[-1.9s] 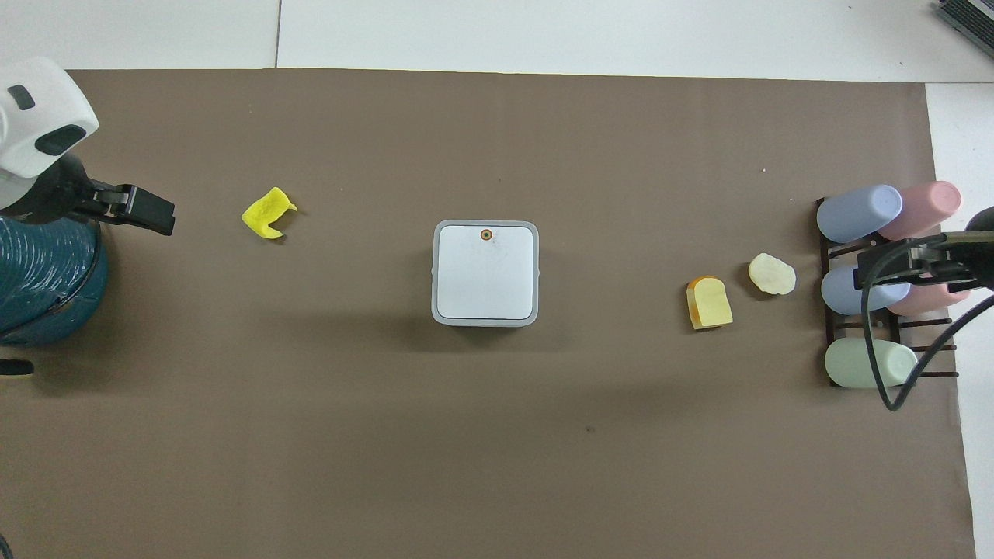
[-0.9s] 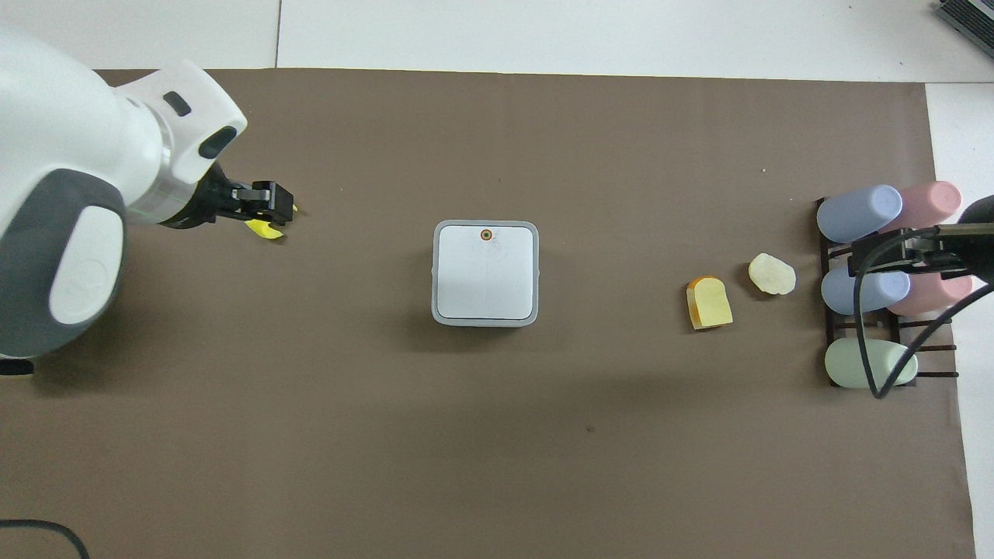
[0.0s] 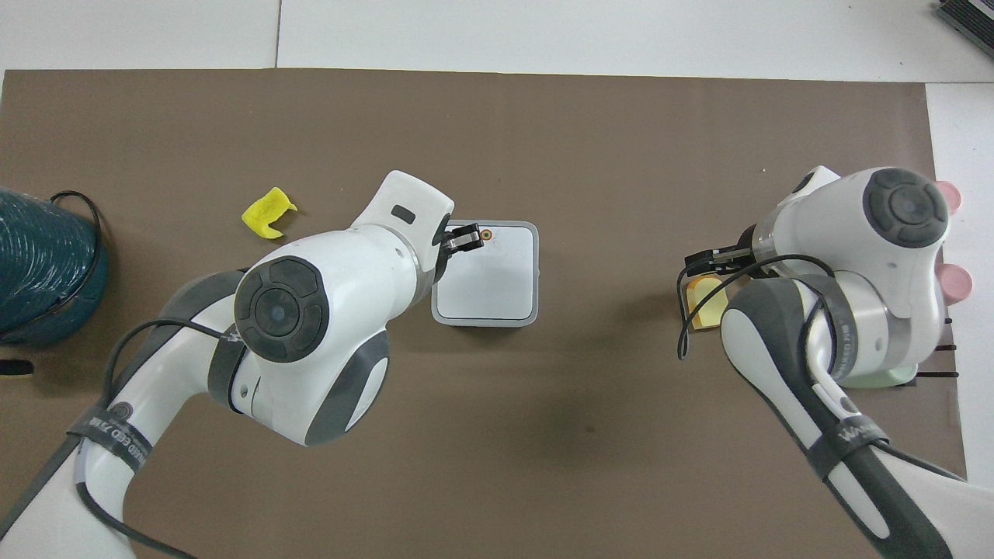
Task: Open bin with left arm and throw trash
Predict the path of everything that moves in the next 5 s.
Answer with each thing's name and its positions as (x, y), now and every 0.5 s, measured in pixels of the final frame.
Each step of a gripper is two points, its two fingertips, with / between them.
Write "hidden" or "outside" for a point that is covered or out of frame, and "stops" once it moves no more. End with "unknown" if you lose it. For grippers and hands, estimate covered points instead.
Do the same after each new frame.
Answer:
white bin lid: (486, 272) (486, 272) (486, 272) (486, 272) (486, 272) (486, 278) (485, 306) stops
yellow fruit wedge with orange skin: (708, 303) (708, 303) (708, 303) (699, 285) (681, 258) (642, 215) (554, 211) (473, 265) (477, 264) (493, 266) (503, 267)
robot's left gripper: (456, 235)/(452, 236) (458, 225)/(457, 225) (471, 230)/(471, 230) (479, 238)/(478, 238) (477, 239)/(475, 240) (404, 213)/(395, 217) (331, 207)/(300, 217) (280, 198)/(221, 207) (292, 198)/(238, 197) (290, 201)/(237, 197) (295, 209)/(246, 203)
robot's right gripper: (756, 259)/(698, 267) (733, 284)/(681, 294) (714, 296)/(693, 301) (694, 272)/(690, 272) (663, 228)/(660, 225) (621, 192)/(618, 189) (509, 232)/(505, 229) (498, 266)/(469, 242) (511, 268)/(468, 230) (546, 240)/(498, 207) (740, 216)/(681, 210)

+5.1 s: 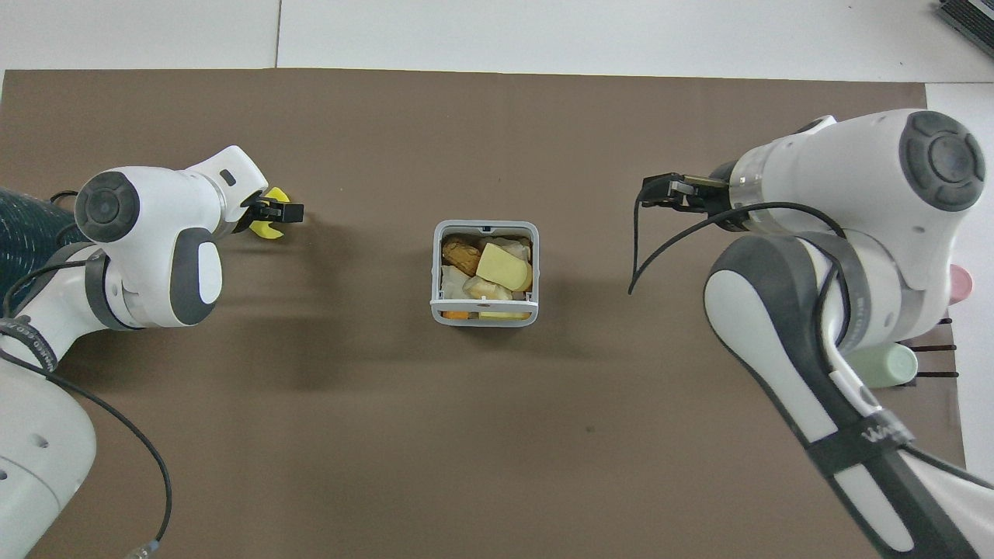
yellow peel: (269, 213) (275, 202) (290, 184) (405, 211) (441, 227) (471, 248) (459, 253) stops
pale fruit chunk: hidden (772, 275) (772, 275) (772, 275) (771, 272) (713, 257) (569, 245) (502, 266) (485, 273) stops
robot's left gripper: (296, 210)/(248, 204) (276, 196)/(272, 195) (326, 172)/(323, 172) (420, 210)/(418, 210) (493, 237)/(450, 241) (408, 202)/(341, 214) (242, 184)/(170, 192) (182, 228)/(99, 232) (172, 239)/(87, 237) (173, 239)/(90, 237) (164, 239)/(81, 238)
robot's right gripper: (768, 226)/(710, 228) (798, 251)/(753, 281) (786, 253)/(748, 283) (770, 266)/(755, 276) (769, 255)/(762, 257) (682, 239)/(676, 237) (539, 237)/(533, 233) (504, 269)/(484, 257) (523, 276)/(473, 247) (560, 243)/(503, 223) (730, 196)/(662, 182)

